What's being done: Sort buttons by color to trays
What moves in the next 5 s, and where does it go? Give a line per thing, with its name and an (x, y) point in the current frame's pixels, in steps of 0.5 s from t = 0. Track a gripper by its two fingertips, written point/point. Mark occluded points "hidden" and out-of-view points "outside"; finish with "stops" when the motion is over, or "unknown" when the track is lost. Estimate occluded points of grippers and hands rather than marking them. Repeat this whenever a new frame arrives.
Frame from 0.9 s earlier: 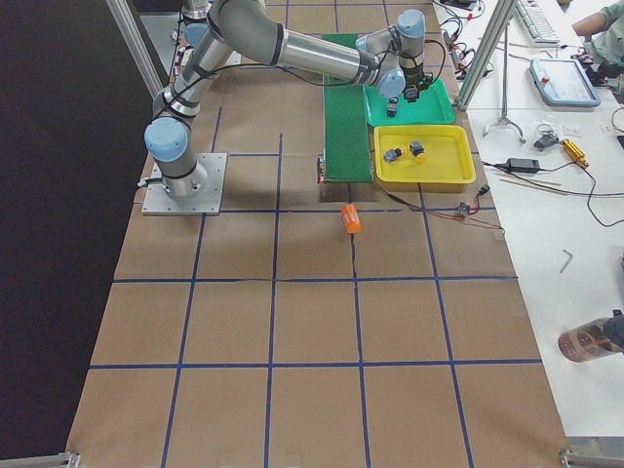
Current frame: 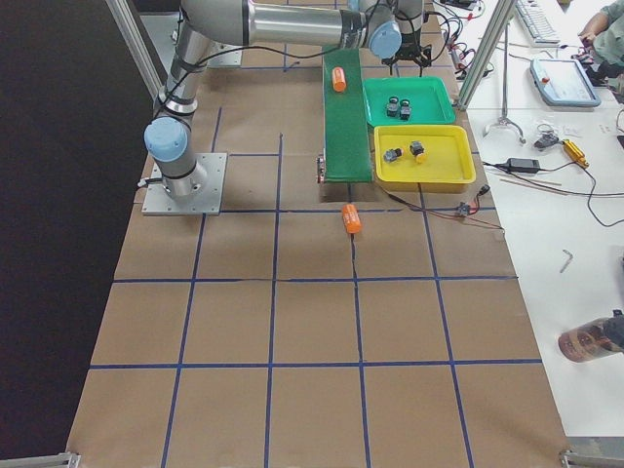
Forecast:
orange cylinder: (338, 79) (342, 87) (344, 96) (343, 104) (342, 113) (343, 122) (343, 131) (344, 141) (345, 150) (345, 161) (346, 173)
robot's right gripper: (393, 75)/(419, 77) (364, 67)/(384, 84) (344, 52)/(353, 73) (340, 48)/(335, 67) (350, 61)/(345, 80) (350, 62)/(345, 81) (347, 61)/(342, 80) stops

